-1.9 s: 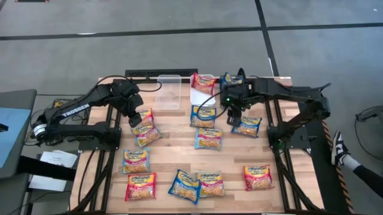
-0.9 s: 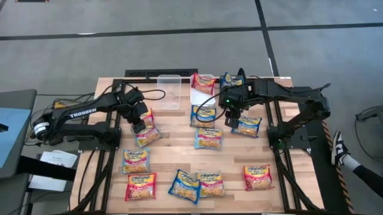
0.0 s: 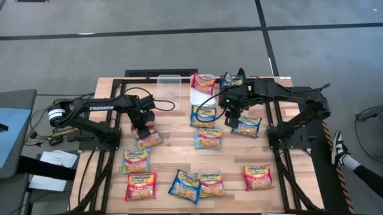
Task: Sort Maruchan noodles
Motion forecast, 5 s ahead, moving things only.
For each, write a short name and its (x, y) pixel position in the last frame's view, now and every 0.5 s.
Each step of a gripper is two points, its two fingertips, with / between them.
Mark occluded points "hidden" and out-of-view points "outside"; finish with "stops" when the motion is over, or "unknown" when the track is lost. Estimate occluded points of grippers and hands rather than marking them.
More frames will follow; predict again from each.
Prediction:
light blue noodle packet: (148, 139) (150, 137) (154, 117) (159, 96) (163, 75) (166, 76) (168, 78) (169, 80) stops
robot's left gripper: (146, 133)/(148, 136) (150, 132)/(150, 132) (157, 122)/(157, 122) (160, 97)/(160, 97) (160, 72)/(160, 72) (166, 74)/(166, 74) (166, 75)/(166, 75) (167, 75)/(167, 75) (166, 74)/(166, 74) (167, 75)/(167, 75) (167, 77)/(168, 78)

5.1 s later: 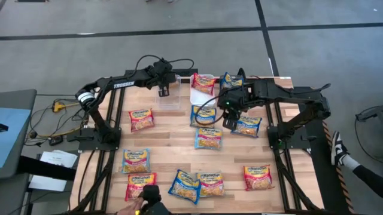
robot's left gripper: (167, 78)/(168, 79) (166, 75)/(167, 79) (162, 70)/(164, 73) (156, 86)/(158, 89) (154, 97)/(155, 101) (156, 105)/(157, 109) (158, 117)/(158, 121) (159, 125)/(159, 129) (161, 130)/(162, 134) stops
robot's right gripper: (223, 116)/(225, 108) (223, 116)/(225, 108) (226, 117)/(228, 108) (226, 122)/(228, 113) (218, 136)/(218, 127) (208, 146)/(208, 136) (200, 167)/(199, 156) (192, 175)/(192, 165) (191, 176)/(192, 167) (189, 180)/(191, 171) (189, 180)/(192, 171)

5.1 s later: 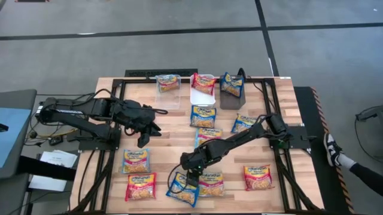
dark blue noodle packet: (183, 189) (183, 189) (183, 189) (184, 188) (184, 184) (183, 171) (193, 149) (206, 128) (217, 110) (228, 92) (232, 86)
robot's left gripper: (161, 130)/(161, 134) (161, 130)/(161, 134) (161, 130)/(161, 134) (161, 130)/(161, 134) (161, 130)/(161, 134) (158, 132)/(159, 136) (156, 138)/(156, 142) (156, 137)/(156, 142) (156, 135)/(157, 139) (156, 133)/(157, 137) (157, 131)/(158, 136)
robot's right gripper: (188, 178)/(191, 169) (187, 183)/(190, 174) (186, 184)/(188, 175) (187, 183)/(190, 174) (185, 178)/(185, 178) (182, 168)/(182, 168) (189, 146)/(189, 146) (208, 112)/(208, 112) (235, 79)/(235, 79) stops

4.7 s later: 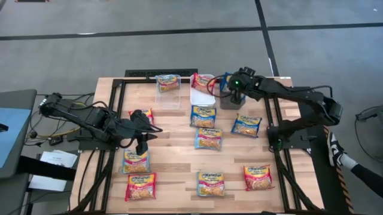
robot's right gripper: (235, 82)/(235, 82) (236, 80)/(237, 80) (234, 84)/(234, 84) (234, 85)/(235, 84) (234, 87)/(236, 82) (233, 85)/(236, 78) (228, 97)/(231, 91) (222, 116)/(225, 108) (216, 130)/(217, 121) (212, 136)/(214, 127) (211, 138)/(212, 129)

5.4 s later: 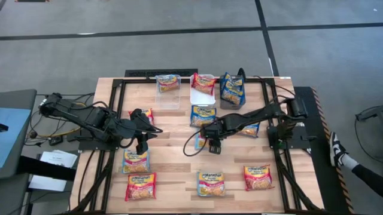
light blue noodle packet: (208, 140) (209, 140) (205, 141) (195, 133) (187, 120) (185, 116) (185, 111) (185, 109) (183, 111) stops
robot's left gripper: (156, 131)/(157, 136) (156, 131)/(157, 136) (157, 129)/(158, 133) (158, 117)/(160, 120) (162, 107)/(164, 111) (169, 101)/(172, 103) (173, 100)/(176, 102) (172, 101)/(175, 103) (172, 101)/(175, 103) (173, 107)/(176, 109) (175, 109)/(176, 110)
robot's right gripper: (211, 142)/(213, 134) (212, 140)/(212, 139) (208, 141)/(208, 141) (195, 133)/(195, 133) (193, 117)/(193, 117) (189, 114)/(189, 114) (188, 107)/(188, 107) (189, 106)/(189, 106) (187, 110)/(187, 110) (183, 109)/(183, 109) (184, 109)/(184, 109)

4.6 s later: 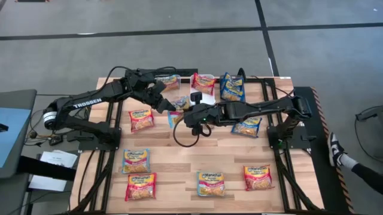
light blue noodle packet: (180, 112) (181, 111) (179, 108) (170, 90) (167, 81) (168, 84) (168, 85) stops
robot's left gripper: (174, 108)/(176, 110) (175, 109)/(176, 110) (174, 107)/(175, 108) (165, 87)/(167, 90) (162, 82)/(164, 84) (167, 84)/(168, 87) (163, 80)/(167, 85) (160, 80)/(164, 85) (161, 83)/(166, 88) (169, 103)/(172, 109) (174, 116)/(176, 122)
robot's right gripper: (183, 109)/(183, 109) (184, 109)/(184, 109) (187, 109)/(187, 103) (206, 93)/(207, 86) (214, 83)/(216, 76) (216, 86)/(218, 79) (218, 88)/(220, 81) (219, 88)/(221, 81) (228, 96)/(231, 89) (239, 114)/(241, 108) (247, 126)/(250, 121)

